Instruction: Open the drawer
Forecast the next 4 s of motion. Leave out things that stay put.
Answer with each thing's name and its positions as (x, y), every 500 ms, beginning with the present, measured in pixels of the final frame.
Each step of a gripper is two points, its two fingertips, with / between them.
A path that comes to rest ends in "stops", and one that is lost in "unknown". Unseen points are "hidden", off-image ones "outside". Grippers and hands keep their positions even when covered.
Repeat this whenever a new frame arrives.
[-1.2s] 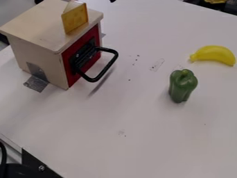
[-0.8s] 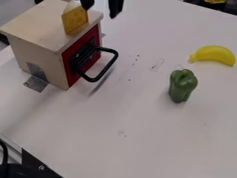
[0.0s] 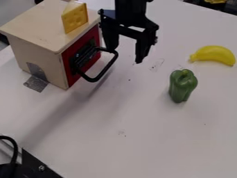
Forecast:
red-fronted wooden drawer with black handle: (70, 50) (70, 50) (70, 50) (73, 51) (76, 51) (80, 52) (89, 56) (104, 62) (106, 63)
black robot gripper: (111, 52)/(138, 63) (97, 63)/(124, 73) (92, 79)/(116, 92) (99, 79)/(116, 87) (106, 79)/(115, 83) (112, 80)/(118, 82) (124, 85)/(130, 88) (141, 95)/(148, 97) (143, 96)/(150, 98)

